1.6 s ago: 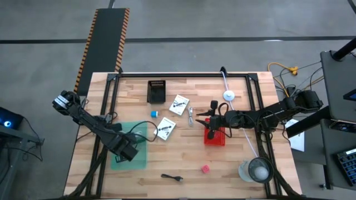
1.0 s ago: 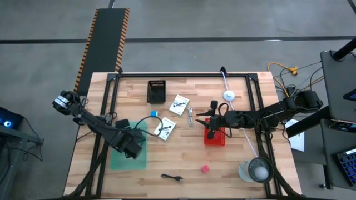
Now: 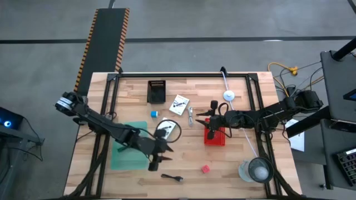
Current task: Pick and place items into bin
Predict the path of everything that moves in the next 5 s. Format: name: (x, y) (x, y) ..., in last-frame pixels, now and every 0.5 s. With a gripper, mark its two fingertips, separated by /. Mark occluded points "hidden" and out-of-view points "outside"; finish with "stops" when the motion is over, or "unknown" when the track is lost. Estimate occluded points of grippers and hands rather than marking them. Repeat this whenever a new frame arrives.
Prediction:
black cable: (172, 178) (172, 178) (172, 178) (172, 178) (170, 175) (169, 172) (155, 159) (138, 154) (131, 155) (131, 156) hidden
robot's left gripper: (173, 151)/(171, 158) (170, 170)/(169, 176) (172, 175)/(171, 181) (172, 176)/(170, 181) (170, 175)/(170, 176) (167, 172)/(167, 172) (153, 159)/(153, 159) (135, 156)/(135, 156) (128, 157)/(128, 157) (130, 157)/(130, 158) (130, 154)/(131, 158)

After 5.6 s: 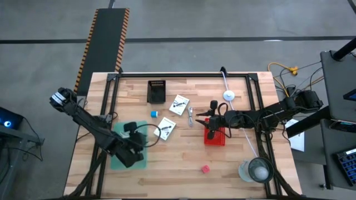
white cable: (190, 116) (190, 116) (190, 116) (190, 116) hidden hidden hidden hidden hidden (165, 124) (160, 122)
robot's left gripper: (147, 137)/(148, 142) (154, 133)/(155, 137) (148, 121)/(148, 126) (142, 117)/(142, 122) (143, 118)/(144, 124) (143, 119)/(144, 124) (144, 119)/(144, 124) (143, 118)/(144, 124) (144, 119)/(145, 124) (145, 120)/(146, 125) (149, 123)/(150, 128)
robot's right gripper: (195, 119)/(195, 115) (195, 119)/(195, 115) (194, 119)/(195, 115) (186, 115)/(188, 110) (185, 115)/(189, 109) (186, 118)/(191, 113) (189, 120)/(193, 115) (192, 119)/(193, 117) (190, 118)/(190, 118) (166, 121)/(166, 120) (161, 123)/(161, 122)

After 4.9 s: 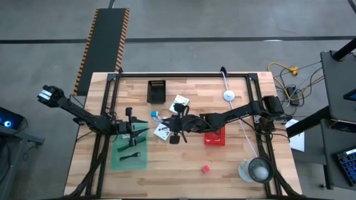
white cable: (160, 122) (161, 123) (161, 123) (161, 123) (161, 123) (161, 122) (158, 123) (151, 128) hidden hidden (136, 148)
robot's left gripper: (148, 122)/(149, 127) (153, 122)/(154, 131) (157, 119)/(159, 128) (161, 118)/(163, 126) (162, 122)/(162, 122) (162, 121)/(162, 122) (160, 116)/(160, 117) (156, 121)/(156, 121) (142, 132)/(142, 132) (135, 147)/(135, 147) (132, 140)/(133, 146)
robot's right gripper: (161, 122)/(161, 121) (161, 123)/(161, 123) (161, 123)/(161, 123) (162, 124)/(162, 123) (162, 124)/(162, 123) (170, 124)/(171, 117) (177, 118)/(178, 112) (181, 117)/(182, 112) stops

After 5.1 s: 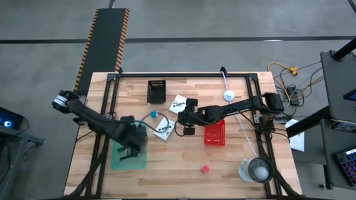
robot's left gripper: (135, 134)/(136, 141) (149, 116)/(149, 119) (141, 116)/(141, 116) stops
robot's right gripper: (182, 117)/(183, 112) (182, 117)/(182, 112) (177, 114)/(178, 110) (167, 123)/(167, 118) (156, 119)/(156, 109) (152, 119)/(152, 110) (153, 119)/(153, 111) (154, 119)/(155, 112) stops

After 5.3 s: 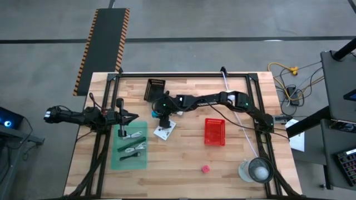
blue charger plug: (155, 114) (155, 105) (155, 96) (155, 92) (155, 89) stops
robot's right gripper: (156, 117)/(157, 113) (157, 112)/(158, 108) (155, 98)/(156, 94) (154, 97)/(156, 92) (155, 97)/(156, 91) (167, 121)/(167, 112) (195, 146)/(193, 137) (203, 166)/(199, 157) (204, 177)/(199, 168) (206, 174)/(202, 165) (207, 173)/(203, 165)

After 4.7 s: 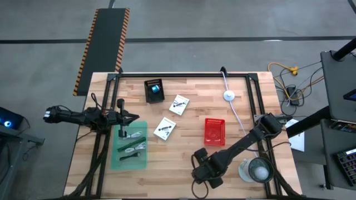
pink charger plug: hidden hidden hidden (186, 143) (172, 133) (164, 130) stops
robot's left gripper: (139, 116)/(139, 116) (139, 117)/(139, 117) (139, 117)/(139, 117) (139, 117)/(139, 117) (143, 115)/(143, 121) (150, 115)/(150, 125) (163, 120)/(161, 131) (166, 124)/(162, 134) (165, 126)/(161, 137) (172, 125)/(168, 135) (171, 128)/(169, 133)
robot's right gripper: (206, 174)/(202, 166) (206, 173)/(203, 166) (201, 165)/(199, 161) (188, 147)/(187, 142) (173, 134)/(171, 130) (165, 131)/(163, 127) stops

